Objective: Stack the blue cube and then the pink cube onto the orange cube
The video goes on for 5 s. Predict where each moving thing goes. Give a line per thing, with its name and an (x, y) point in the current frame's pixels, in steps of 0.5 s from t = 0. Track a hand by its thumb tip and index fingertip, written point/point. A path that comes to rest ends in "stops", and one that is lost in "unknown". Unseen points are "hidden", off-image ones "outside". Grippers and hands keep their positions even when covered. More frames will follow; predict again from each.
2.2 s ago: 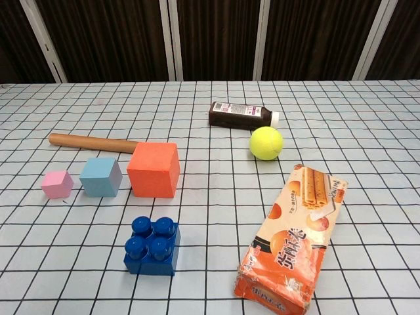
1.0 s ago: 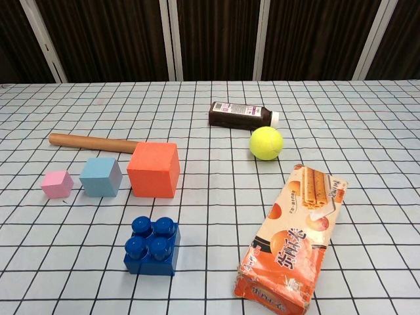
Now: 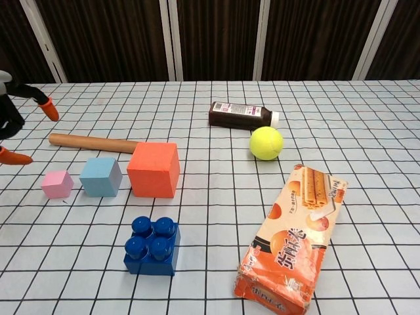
light blue cube: (101, 177) (101, 177) (101, 177) (101, 177) (101, 177) (102, 179) (101, 178) (102, 165) (116, 139) (138, 129) (144, 135)
robot hand with orange fingertips: (31, 161)/(56, 120) (72, 165)/(92, 128) (73, 180)/(96, 140) (80, 187)/(99, 153) (89, 190)/(107, 160) (93, 189)/(108, 163) (92, 185)/(107, 162) (93, 170)/(107, 148) (107, 143)/(121, 121) (132, 132)/(144, 112) (140, 139)/(151, 119)

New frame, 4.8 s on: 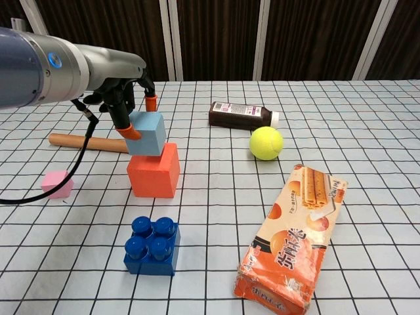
light blue cube: (145, 133) (142, 138) (142, 140) (144, 141) stops
robot hand with orange fingertips: (140, 136)/(152, 117) (138, 142)/(149, 122) (139, 144)/(149, 124) (141, 144)/(151, 124) (143, 145)/(154, 125) (144, 147)/(154, 126) (143, 148)/(153, 127) (143, 148)/(159, 116) (115, 143)/(135, 109) (36, 143)/(58, 110) (34, 175)/(49, 148)

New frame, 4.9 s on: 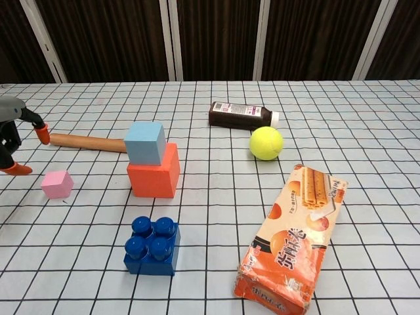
pink cube: (57, 184) (57, 184) (57, 184) (57, 184) (57, 184) (57, 184) (56, 185) (66, 181) stops
robot hand with orange fingertips: (31, 171)/(47, 144) (45, 188)/(58, 165) (49, 194)/(60, 173) (46, 192)/(57, 171) (48, 189)/(58, 173) (54, 189)/(63, 175) (53, 189)/(60, 176) (53, 172)/(62, 157) (73, 124)/(86, 109) (50, 161)/(63, 144) (51, 181)/(62, 165)

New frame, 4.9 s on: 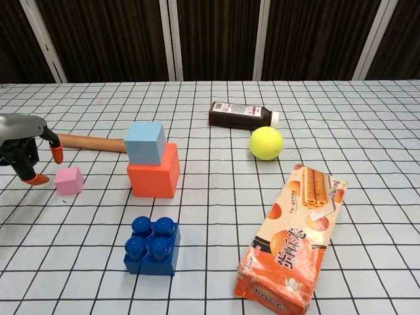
pink cube: (69, 181) (69, 181) (69, 181) (69, 181) (68, 180) (67, 174) (67, 143) (87, 106) (125, 106) (139, 113) (140, 116)
robot hand with orange fingertips: (49, 180)/(59, 163) (62, 187)/(72, 173) (63, 187)/(72, 173) (65, 187)/(74, 173) (66, 183)/(74, 172) (64, 176)/(73, 167) (64, 145)/(74, 134) (83, 107)/(94, 96) (123, 106)/(133, 98) (138, 114)/(147, 104) (138, 118)/(148, 107)

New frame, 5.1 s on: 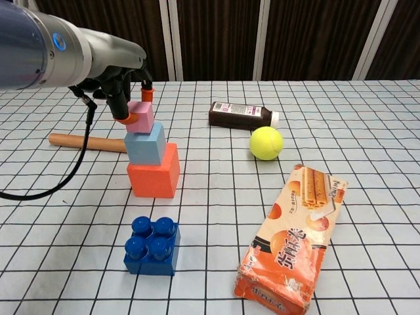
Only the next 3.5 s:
robot hand with orange fingertips: (138, 119)/(147, 108) (139, 121)/(148, 110) (137, 122)/(145, 111) (137, 121)/(146, 108) (127, 115)/(143, 91) (56, 110)/(82, 76) outside outside

